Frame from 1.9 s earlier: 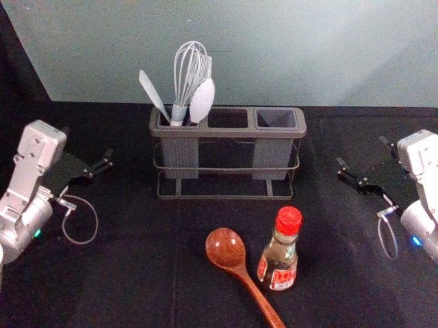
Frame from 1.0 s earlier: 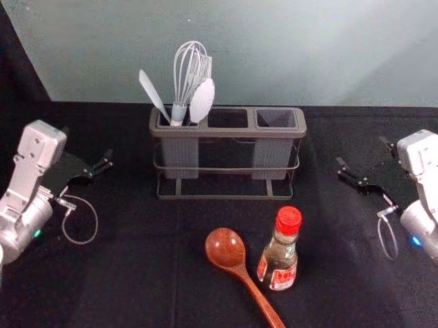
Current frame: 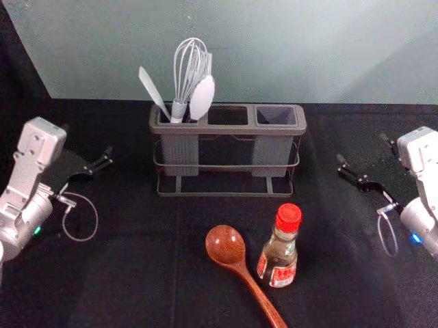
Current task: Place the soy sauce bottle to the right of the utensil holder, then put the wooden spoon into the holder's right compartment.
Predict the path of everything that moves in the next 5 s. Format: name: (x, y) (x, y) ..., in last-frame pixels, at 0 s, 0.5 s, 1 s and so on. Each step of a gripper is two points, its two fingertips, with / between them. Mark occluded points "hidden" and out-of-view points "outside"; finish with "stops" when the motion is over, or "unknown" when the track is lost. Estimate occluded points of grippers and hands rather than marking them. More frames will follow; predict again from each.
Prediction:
soy sauce bottle with red cap: (280, 251) (280, 251) (280, 251) (280, 251) (280, 251) (280, 251) (280, 251) (280, 251) (280, 251) (282, 250) (293, 243)
robot's right gripper: (342, 167)/(382, 147) (347, 167)/(387, 147) (354, 178)/(395, 157) (356, 201)/(398, 179) (344, 230)/(383, 203) (322, 247)/(358, 216) (294, 248)/(328, 215) (272, 243)/(306, 209) (263, 239)/(298, 205) (269, 231)/(291, 210) (275, 227)/(289, 213)

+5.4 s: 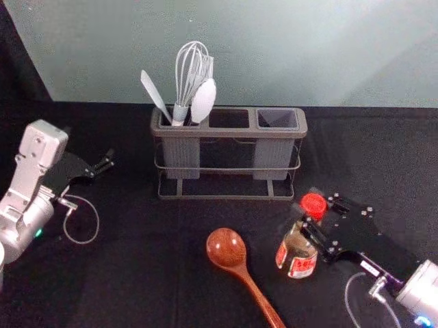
soy sauce bottle with red cap: (301, 238) (319, 222) (338, 205) (345, 190) (339, 176) (332, 164) (327, 159) (324, 157) stops
robot's right gripper: (298, 213)/(312, 200) (331, 194)/(346, 182) (343, 180)/(358, 169) (346, 165)/(362, 156) (341, 151)/(356, 143) (332, 138)/(346, 130) (328, 132)/(343, 125) (326, 129)/(340, 122) (323, 129)/(337, 123) (320, 127)/(346, 116) (325, 130)/(363, 113)

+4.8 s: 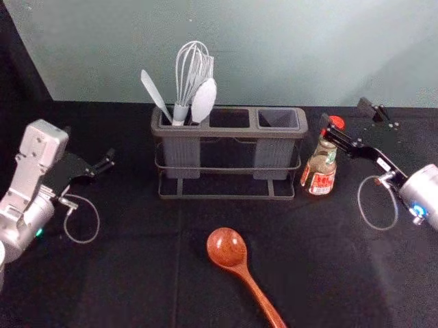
robot's right gripper: (324, 125)/(360, 109) (317, 147)/(357, 127) (273, 194)/(312, 169) (243, 220)/(282, 194) (240, 223)/(278, 195) (240, 222)/(278, 195) (235, 229)/(272, 201) (221, 245)/(259, 214) (211, 254)/(247, 222) (214, 261)/(249, 230) (210, 267)/(244, 237)

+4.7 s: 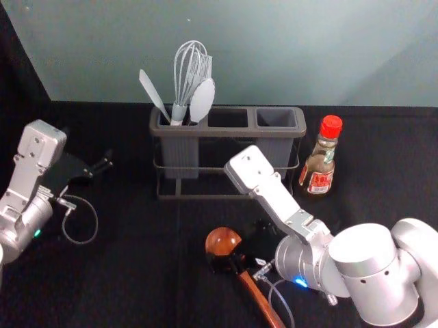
wooden spoon: (242, 272) (242, 272) (242, 272) (242, 272) (242, 272) (242, 272) (250, 264) (263, 251) (277, 227) (294, 187) (295, 184)
robot's right gripper: (213, 264)/(247, 234) (209, 268)/(243, 238) (207, 269)/(241, 239) (208, 269)/(241, 239) (206, 268)/(239, 238) (206, 268)/(238, 238) (209, 265)/(237, 240) (219, 247)/(248, 221) (240, 209)/(274, 180) (259, 165)/(301, 135) (261, 163)/(304, 134)

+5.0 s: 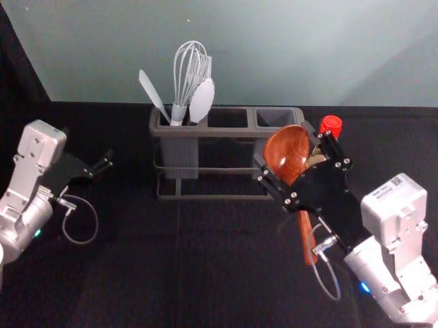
wooden spoon: (295, 184) (295, 182) (296, 150) (292, 112) (293, 87) (285, 75) (277, 63) (270, 51) (271, 70) (275, 82) (276, 91)
robot's right gripper: (261, 163)/(304, 134) (261, 163)/(304, 133) (262, 130)/(305, 100) (258, 92)/(302, 61) (259, 65)/(304, 34) (249, 29)/outside (242, 15)/outside (240, 26)/(282, 2) (241, 48)/(281, 26) (249, 61)/(289, 41) (253, 69)/(292, 49)

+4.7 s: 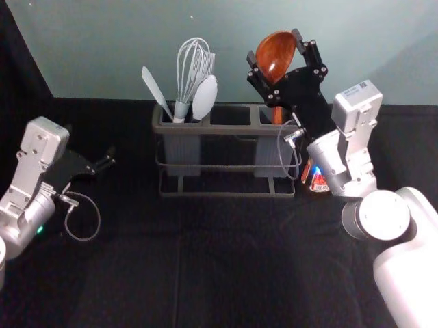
wooden spoon: (276, 87) (276, 93) (275, 100) (274, 107) (266, 115) stops
robot's right gripper: (251, 64)/(290, 44) (253, 73)/(292, 54) (254, 81)/(293, 61) (251, 82)/(290, 63) (251, 79)/(299, 55) (292, 64)/(345, 39) (328, 73)/(380, 48) (362, 83)/(412, 61) (369, 121)/(415, 104) (364, 145)/(407, 130) (353, 141)/(394, 127)

